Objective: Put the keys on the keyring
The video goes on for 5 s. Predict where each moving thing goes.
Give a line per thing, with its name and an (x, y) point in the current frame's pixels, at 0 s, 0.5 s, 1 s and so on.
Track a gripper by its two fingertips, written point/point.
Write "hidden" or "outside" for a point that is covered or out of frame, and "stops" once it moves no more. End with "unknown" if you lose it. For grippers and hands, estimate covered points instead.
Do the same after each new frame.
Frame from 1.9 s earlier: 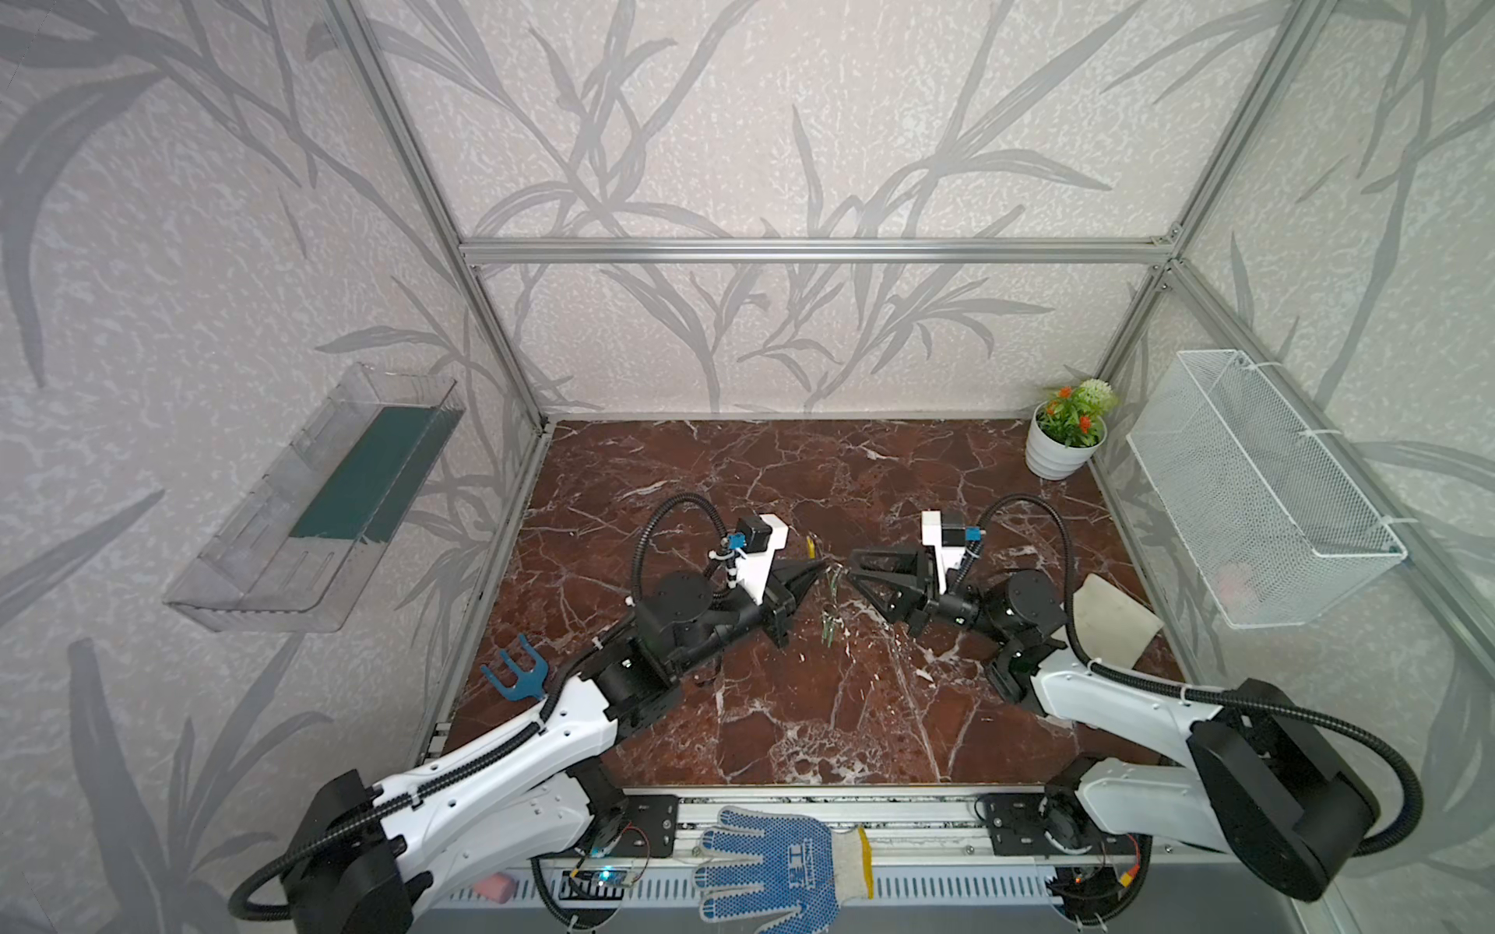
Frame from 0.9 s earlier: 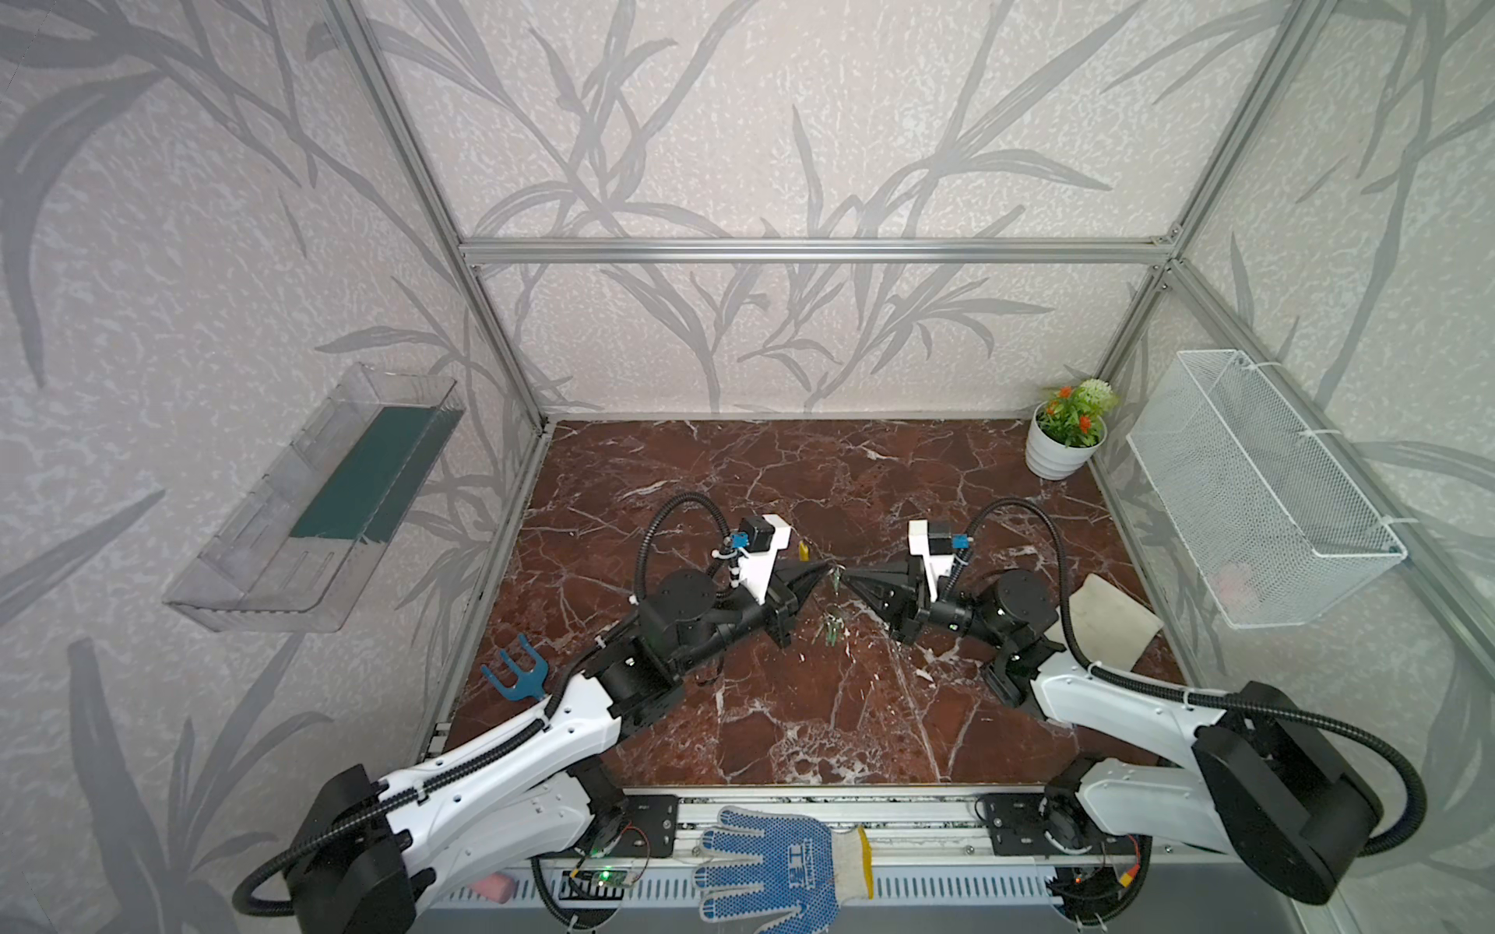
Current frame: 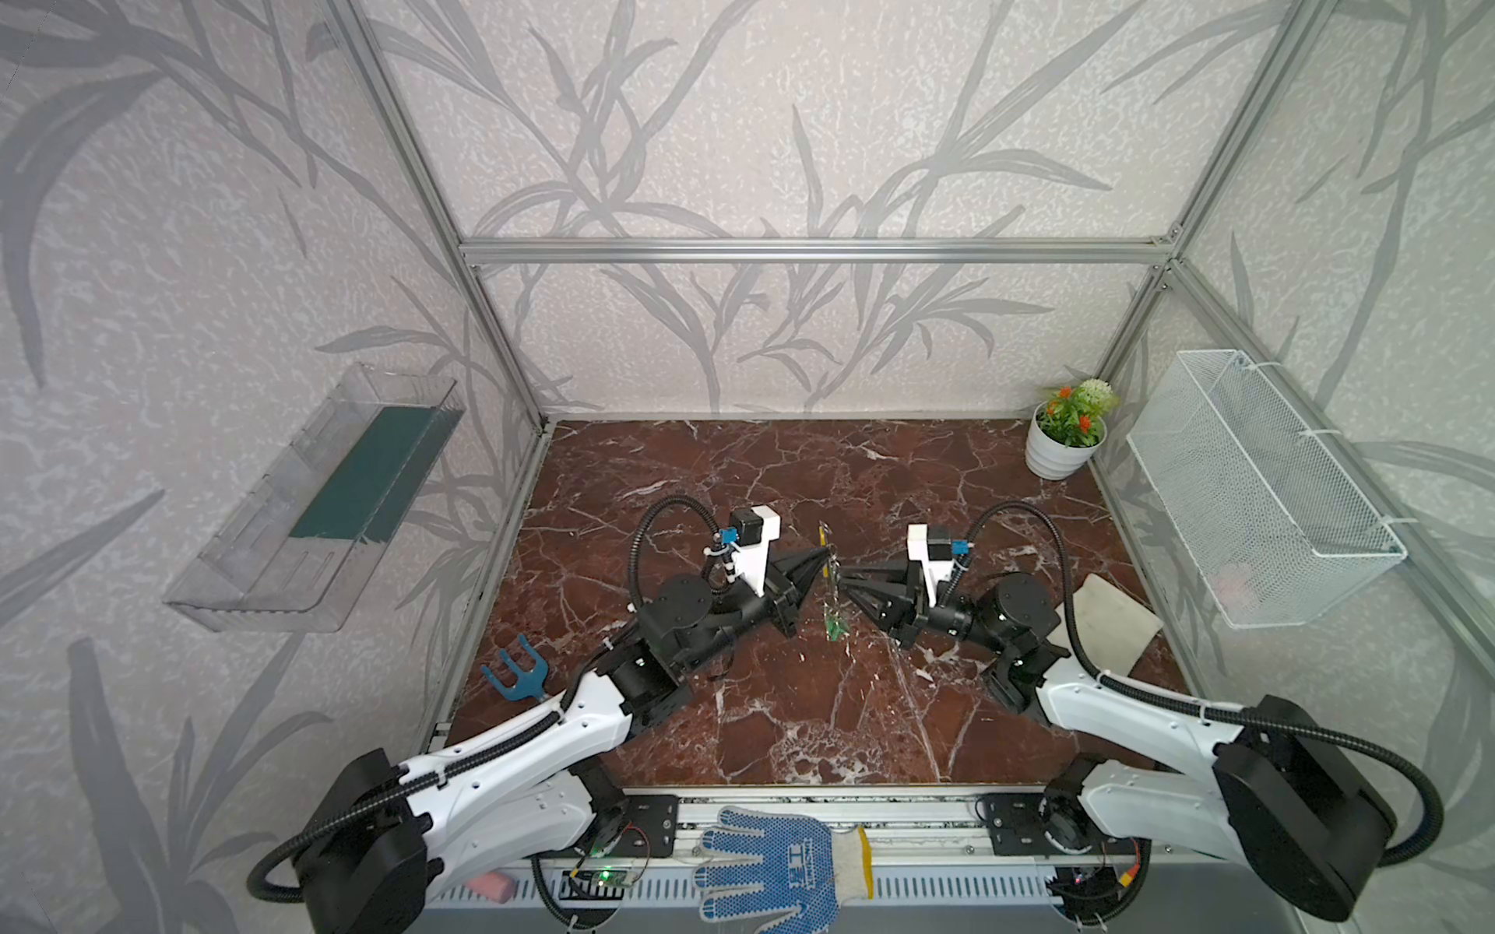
metal keyring: (834, 560) (832, 558) (830, 557) (831, 557) (834, 560) (827, 579) (818, 602) (818, 604) (818, 605) (820, 605) (825, 588)
key with yellow tag: (825, 535) (813, 537) (819, 537) (829, 538) (846, 542) (822, 588) (811, 586) (814, 590) (816, 593) (808, 595) (801, 567)
key with large green tag: (834, 623) (822, 616) (825, 619) (828, 623) (832, 628) (822, 656) (813, 651) (812, 661) (812, 667) (818, 665) (813, 644)
robot's left gripper: (826, 549)/(826, 549) (824, 554)/(824, 554) (826, 556)/(826, 557) (826, 556)/(826, 556) (803, 554)/(812, 562) (801, 562)/(810, 571) (810, 599)/(814, 606) (812, 602)/(816, 608) (816, 605)/(818, 608) (818, 606)/(818, 606) (817, 585)/(817, 585)
robot's right gripper: (840, 583)/(842, 571) (845, 566)/(847, 554) (834, 559)/(834, 555) (832, 560)/(832, 560) (840, 563)/(840, 563) (833, 590)/(833, 590) (824, 607)/(824, 607) (822, 611)/(822, 611) (822, 612)/(822, 612) (822, 611)/(822, 606) (845, 588)/(849, 576)

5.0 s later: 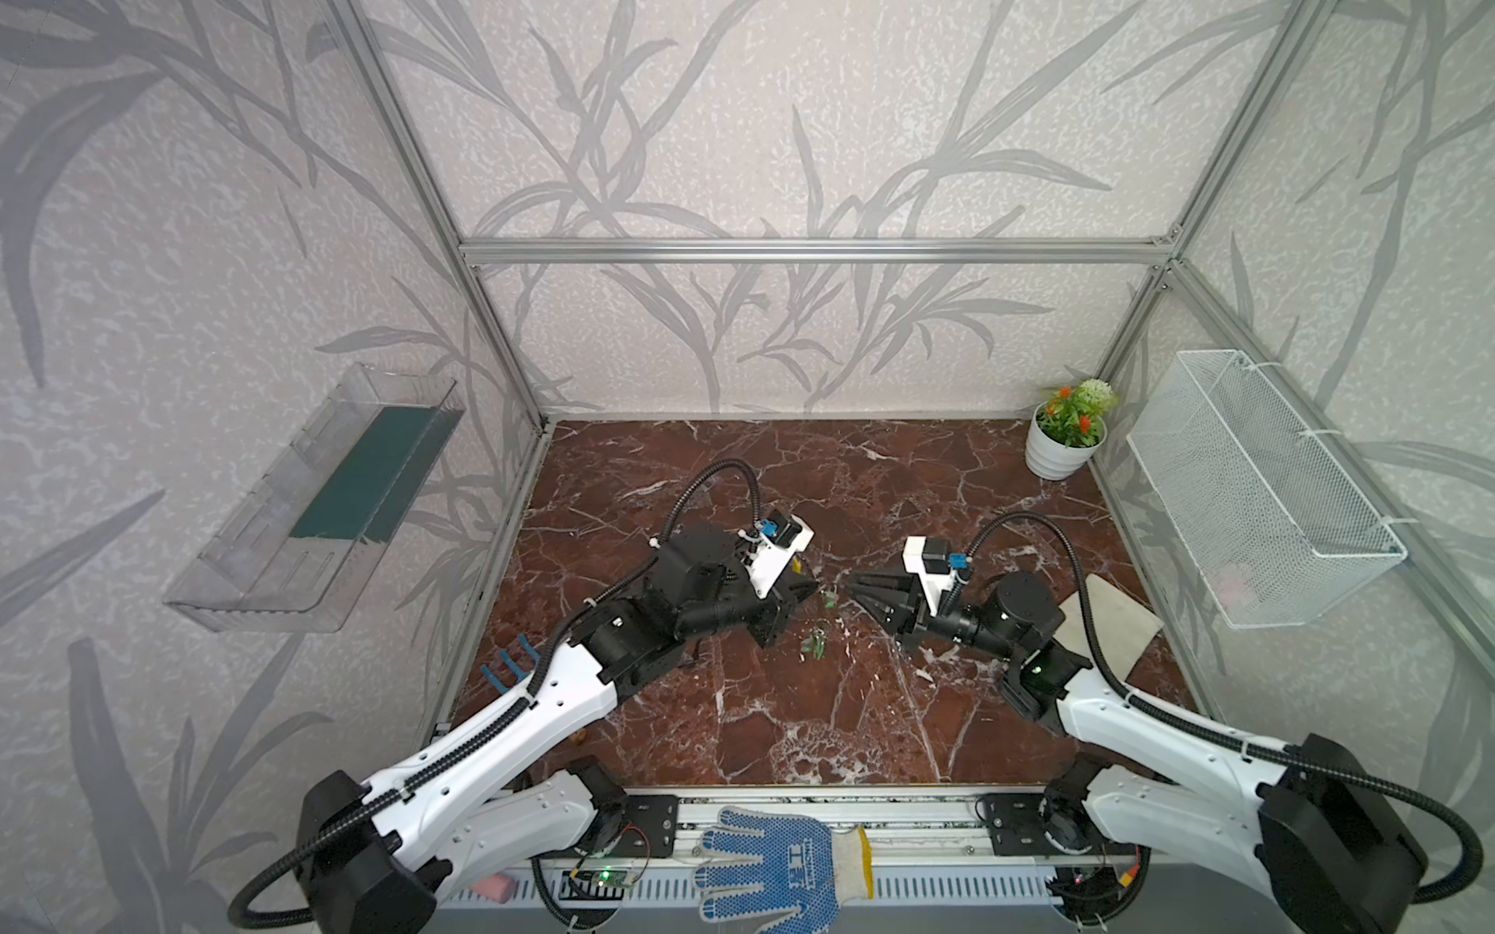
metal keyring: (825, 588) (832, 570) (833, 571) (835, 572) (836, 572) (834, 570) (833, 561) stops
key with yellow tag: (801, 567) (808, 549) (808, 551) (808, 552) (812, 552) (823, 548) (826, 537) stops
robot's left gripper: (817, 585)/(817, 585) (823, 565)/(823, 565) (827, 568)/(827, 568) (830, 571)/(830, 571) (830, 567)/(830, 567) (829, 564)/(829, 564) (827, 555)/(827, 555) stops
robot's right gripper: (845, 588)/(849, 576) (839, 594)/(844, 578) (841, 590)/(845, 576) (843, 584)/(844, 581) (837, 592)/(837, 591) (835, 594)/(835, 593) (835, 593)/(837, 583) (860, 586)/(866, 569) (843, 544)/(845, 535) stops

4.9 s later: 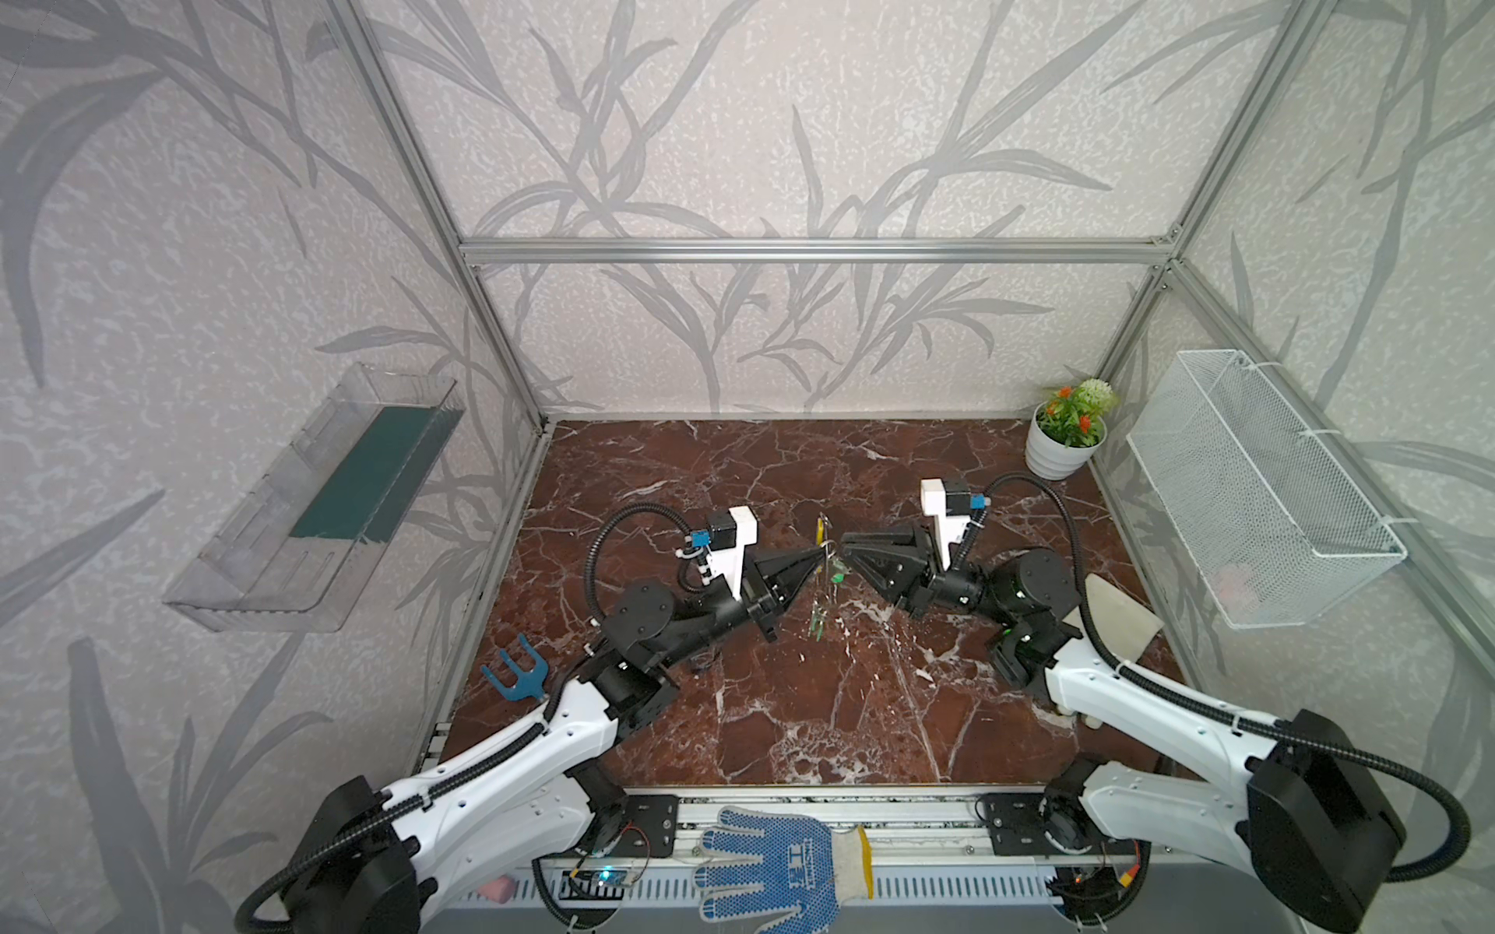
metal keyring: (829, 551) (829, 551) (833, 553) (832, 564) (836, 579) (835, 587) (835, 584) (836, 577) (835, 567) (829, 546) (827, 539)
key with yellow tag: (820, 530) (827, 535) (829, 540) (826, 563) (832, 574) (832, 588) (823, 583) (814, 564) (809, 544) (820, 525) (819, 518)
key with large green tag: (818, 619) (825, 621) (823, 623) (830, 637) (834, 648) (829, 657) (827, 653) (827, 642) (830, 630) (824, 620) (813, 615)
robot's left gripper: (821, 551)/(821, 551) (825, 554)/(825, 554) (824, 554)/(825, 556) (815, 553)/(822, 561) (823, 564)/(831, 572) (826, 585)/(830, 591) (831, 591)/(832, 592) (832, 587)/(832, 588) (826, 560)/(826, 560) (816, 542)/(816, 542) (814, 536)/(814, 536)
robot's right gripper: (843, 549)/(843, 540) (837, 553)/(837, 549) (837, 552)/(837, 552) (844, 568)/(844, 568) (842, 586)/(842, 586) (838, 594)/(838, 594) (836, 596)/(836, 596) (843, 596)/(844, 588) (868, 591)/(874, 571) (855, 596)/(864, 574) (830, 590)/(839, 568)

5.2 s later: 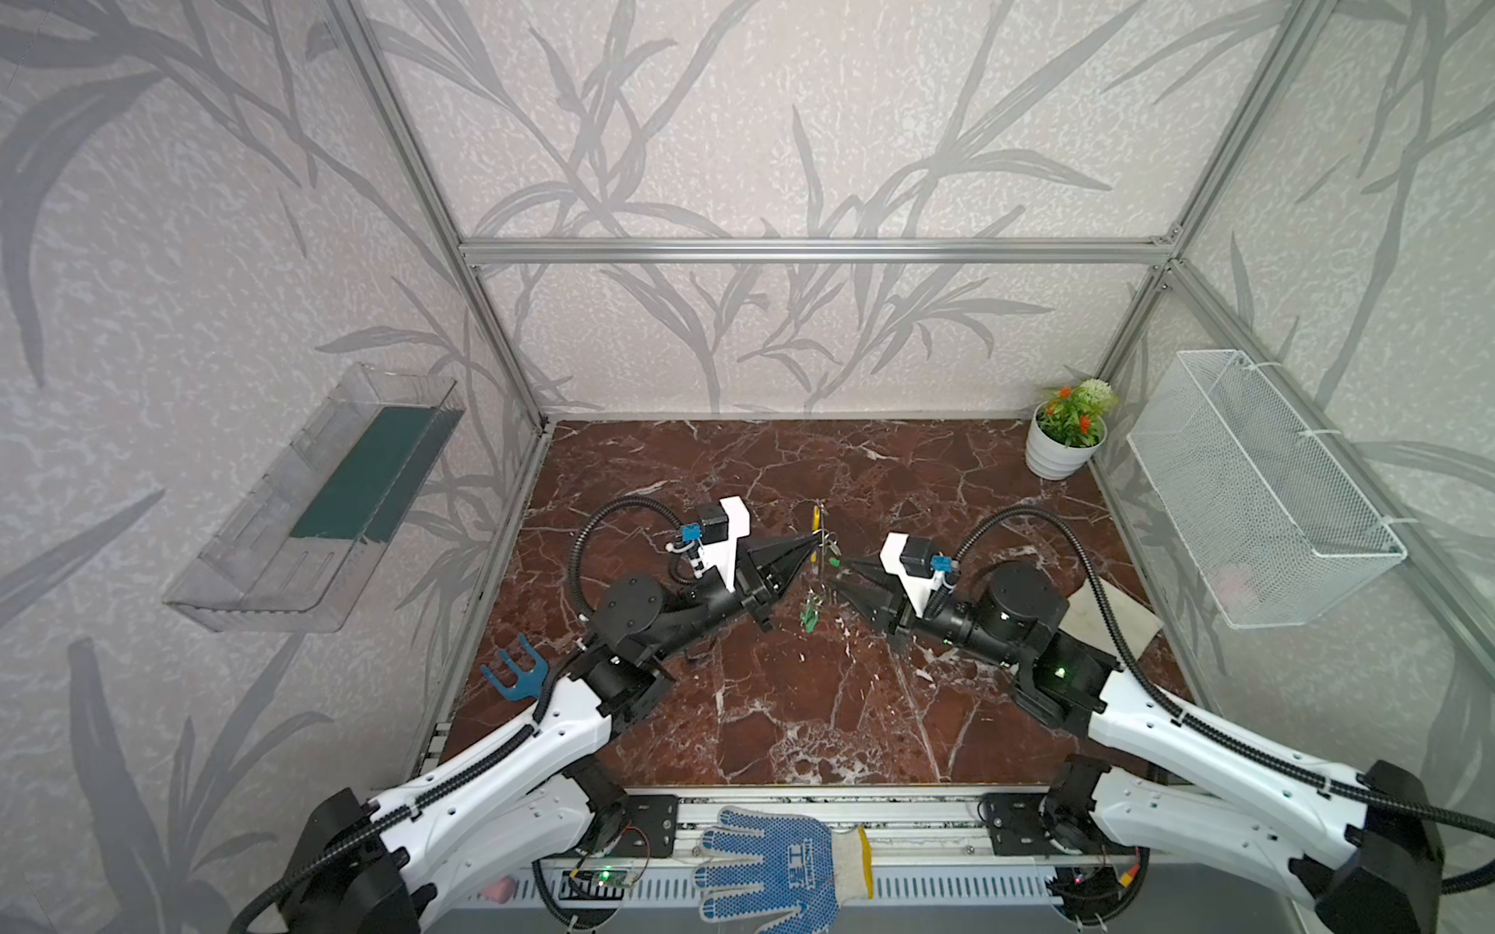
key with yellow tag: (818, 518) (820, 518) (809, 522) (808, 524) (811, 525) (815, 526) (810, 528) (810, 532) (829, 539) (834, 554) (827, 556)
robot's right gripper: (829, 582)/(838, 562) (830, 569)/(833, 563) (826, 573)/(826, 573) (825, 572)/(825, 572) (831, 569)/(831, 569) (833, 566)/(833, 566) (832, 571)/(832, 571) (824, 582)/(825, 578) (854, 553)/(861, 540) (830, 543)/(833, 531) (821, 548)/(822, 541)

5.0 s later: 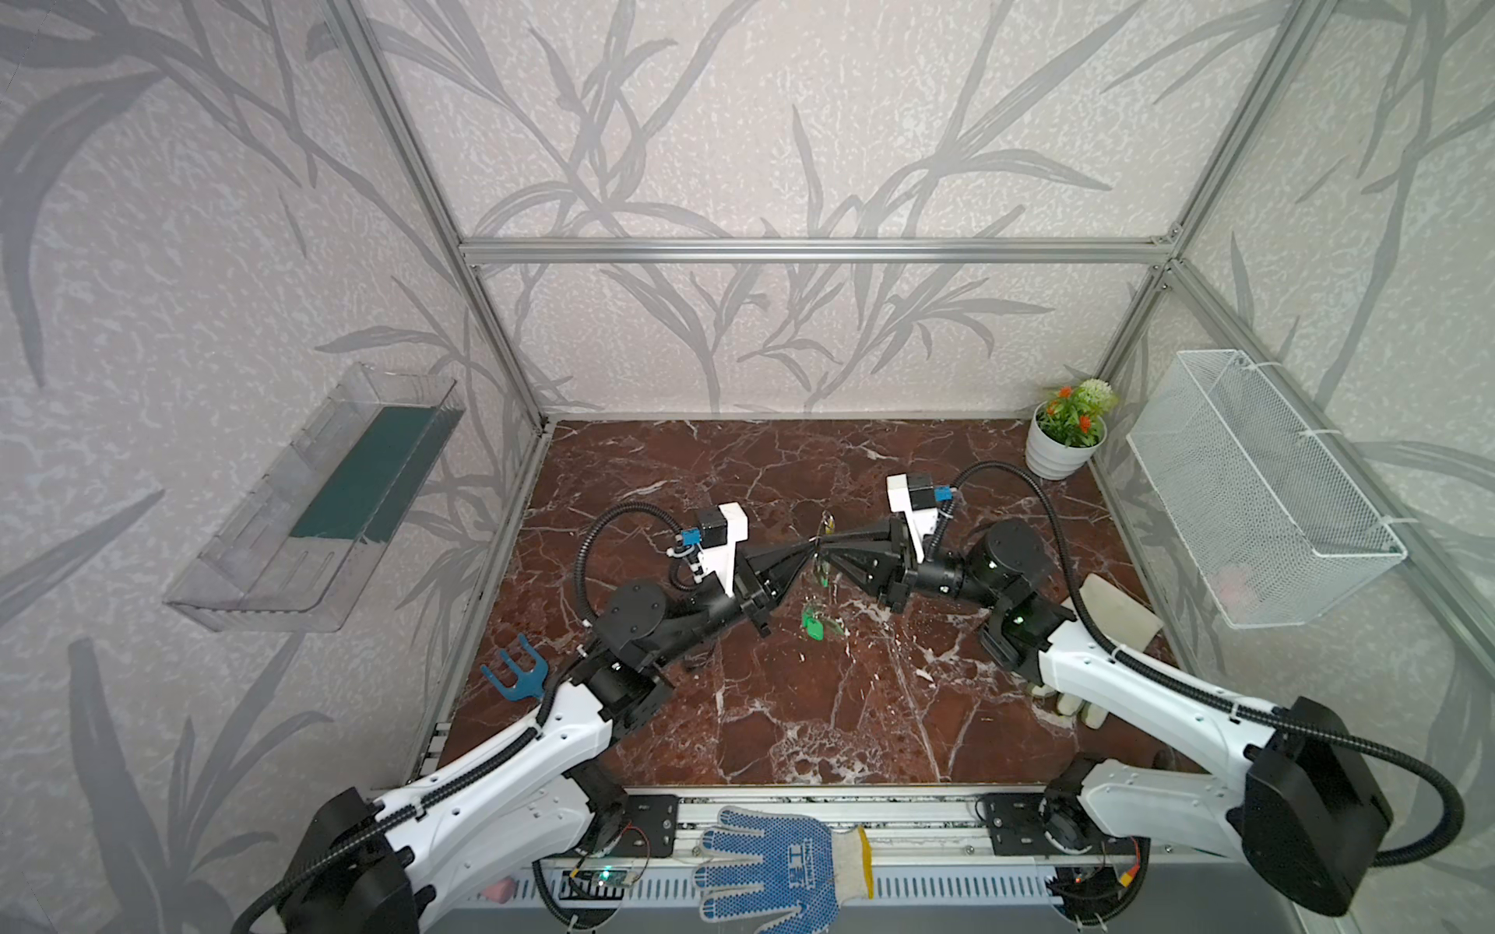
metal keyring: (820, 544) (822, 546) (835, 561) (831, 589) (821, 609) (824, 609) (823, 609) (825, 610) (825, 614) (827, 618) (825, 606)
key with yellow tag: (827, 556) (833, 567) (854, 555) (835, 598) (812, 616) (817, 606) (818, 610) (824, 599) (829, 600) (827, 606) (816, 592)
key with large green tag: (811, 623) (805, 627) (819, 626) (819, 658) stops
robot's left gripper: (813, 545)/(813, 546) (813, 544)/(813, 545) (810, 544)/(816, 551) (812, 558)/(818, 564) (815, 598)/(819, 603) (821, 603)/(824, 608) (816, 595)/(819, 600) (822, 604)/(825, 608) stops
robot's right gripper: (821, 549)/(822, 541) (821, 548)/(821, 548) (843, 563)/(843, 563) (830, 597)/(830, 597) (825, 612)/(825, 612) (824, 614)/(824, 614) (824, 613)/(824, 613) (824, 614)/(824, 614) (824, 617)/(824, 617) (824, 620)/(824, 620) (828, 610)/(830, 603)

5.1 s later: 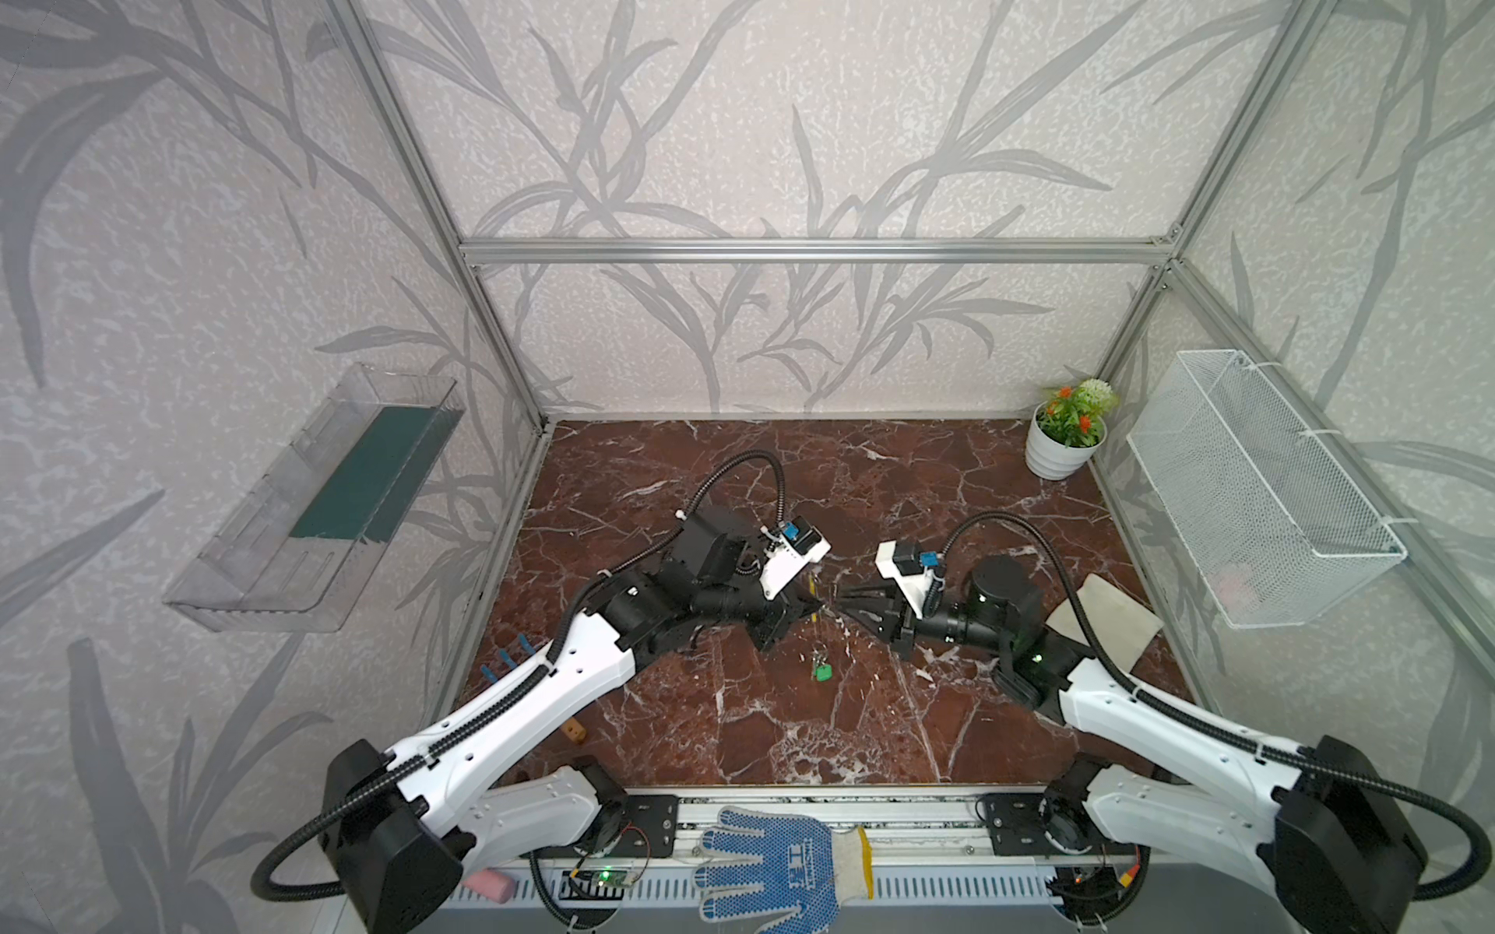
metal keyring: (825, 602) (834, 572) (834, 566) (835, 563) stops
key with yellow tag: (813, 588) (792, 549) hidden (804, 545) (835, 547) (810, 548) (808, 558) (808, 558) (819, 560) (840, 557) (857, 549)
key with large green tag: (822, 668) (832, 623) (831, 622) (824, 627) (816, 632) (835, 635) (847, 637) (834, 646) (835, 648) (838, 639) (834, 628)
robot's left gripper: (820, 605)/(821, 605) (822, 565)/(822, 565) (828, 557)/(828, 557) (827, 559)/(827, 559) (830, 562)/(830, 562) (832, 564)/(832, 564) (832, 566)/(832, 566) (831, 571)/(831, 571) (834, 579)/(834, 579) (803, 553)/(824, 577) (743, 535)/(783, 561)
robot's right gripper: (835, 605)/(838, 594) (850, 590)/(857, 575) (849, 586)/(859, 567) (839, 592)/(849, 573) (833, 594)/(841, 577) (833, 580)/(834, 578) (838, 578)/(839, 577) (842, 563)/(843, 561) (845, 566)/(846, 565) (850, 564)/(850, 563) (838, 546)/(839, 545)

